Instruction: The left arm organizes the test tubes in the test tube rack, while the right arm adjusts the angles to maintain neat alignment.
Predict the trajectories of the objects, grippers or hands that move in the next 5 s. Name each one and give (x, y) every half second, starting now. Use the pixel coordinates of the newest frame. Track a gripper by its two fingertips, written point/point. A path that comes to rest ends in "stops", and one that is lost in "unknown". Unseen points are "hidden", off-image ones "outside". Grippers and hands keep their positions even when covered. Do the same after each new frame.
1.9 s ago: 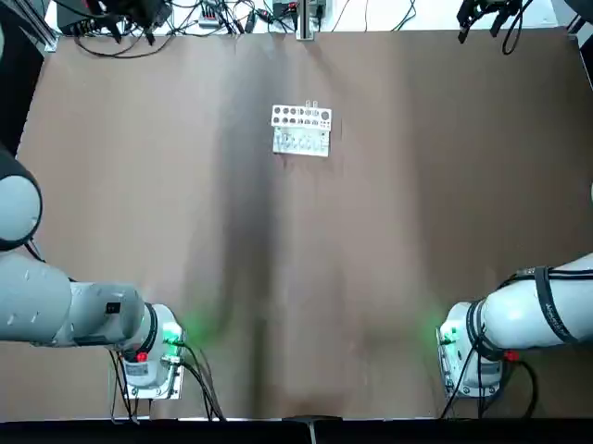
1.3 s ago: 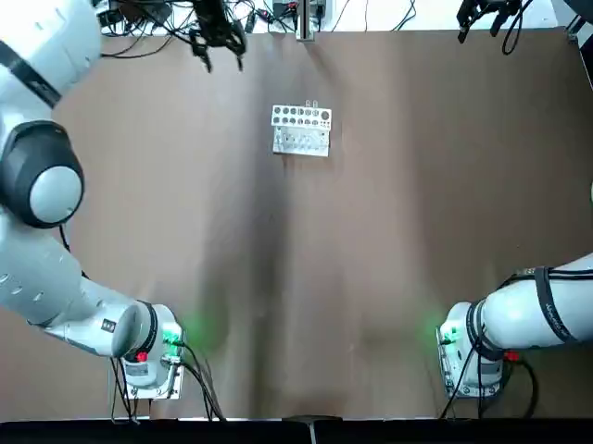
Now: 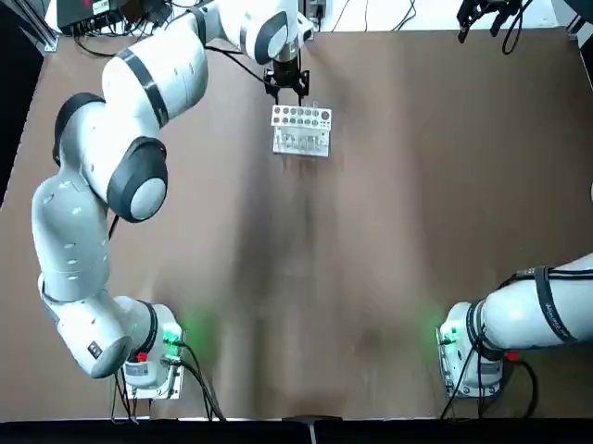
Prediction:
left gripper: (277, 105)/(300, 106) (283, 111)/(302, 111) (286, 113)/(303, 113) (288, 114)/(304, 114) (290, 115)/(305, 116) stops
right gripper: (461, 43)/(493, 36) (461, 43)/(493, 36) (467, 41)/(499, 36) (474, 40)/(507, 36) stops

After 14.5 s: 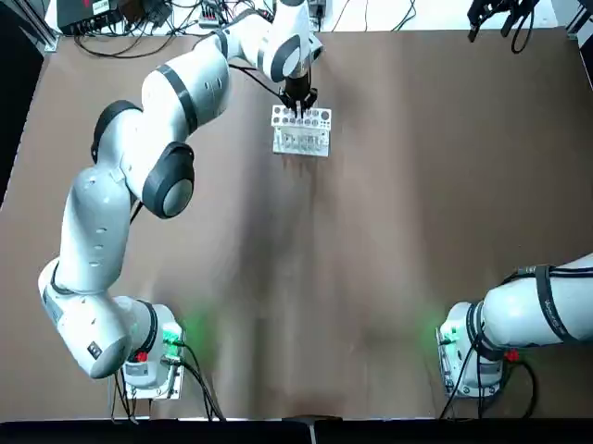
clear test tube: (299, 123) (299, 120) (298, 116) (297, 113) (297, 109) (296, 106) (296, 103) (296, 99) (296, 97) (296, 94) (298, 91)
left gripper: (296, 117)/(302, 117) (295, 115)/(302, 116) (294, 112)/(301, 113) (294, 109)/(300, 110) (293, 106)/(300, 107) (293, 103)/(300, 104) (292, 101)/(299, 102) (292, 98)/(299, 98) (292, 96)/(299, 96) (292, 93)/(300, 93) (293, 89)/(301, 89)

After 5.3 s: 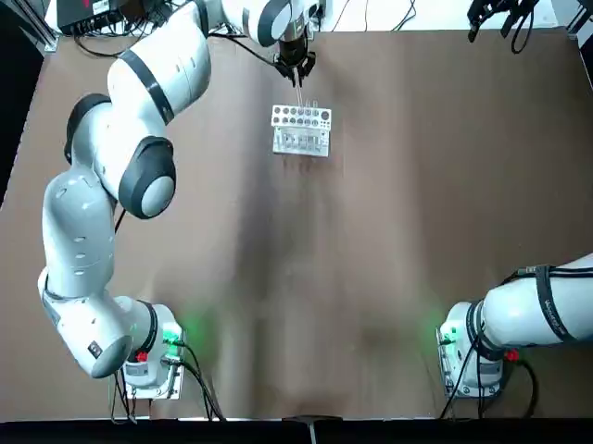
clear test tube: (298, 89) (298, 89) (297, 91) (298, 92) (298, 92) (299, 101) (299, 110) (299, 118) stops
left gripper: (294, 87)/(301, 87) (293, 87)/(300, 87) (293, 89)/(299, 89) (293, 90)/(300, 90) (294, 91)/(301, 91) outside outside outside outside outside (111, 21)/(140, 23)
right gripper: (471, 42)/(504, 37) (471, 42)/(504, 37) (471, 42)/(504, 37) (471, 42)/(504, 37) (471, 42)/(504, 37) (461, 45)/(493, 39) (450, 49)/(482, 41) (438, 55)/(468, 45) (388, 81)/(413, 72) (350, 92)/(366, 86) (326, 100)/(332, 90)

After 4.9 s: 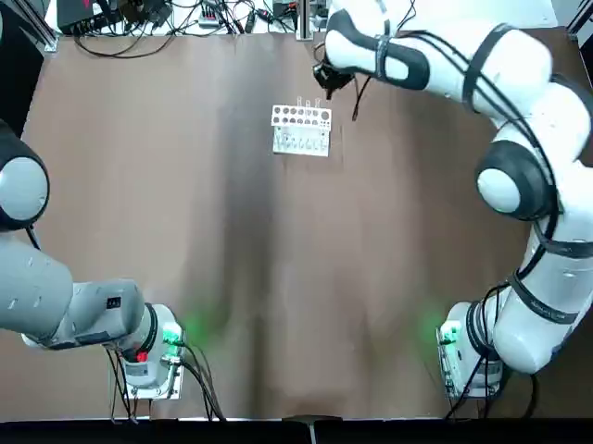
left gripper: (111, 21)/(141, 23) (109, 21)/(139, 22) (107, 21)/(138, 21) (106, 20)/(137, 20) (106, 20)/(137, 20) (104, 22)/(136, 23) (98, 26)/(133, 30) stops
right gripper: (328, 99)/(335, 89) (321, 104)/(325, 93) (313, 109)/(316, 97) (309, 111)/(310, 100) (309, 108)/(310, 99) (309, 109)/(310, 101) (309, 115)/(311, 108) (332, 98)/(334, 93) (370, 66)/(373, 62) (439, 33)/(441, 30) (462, 34)/(466, 32)

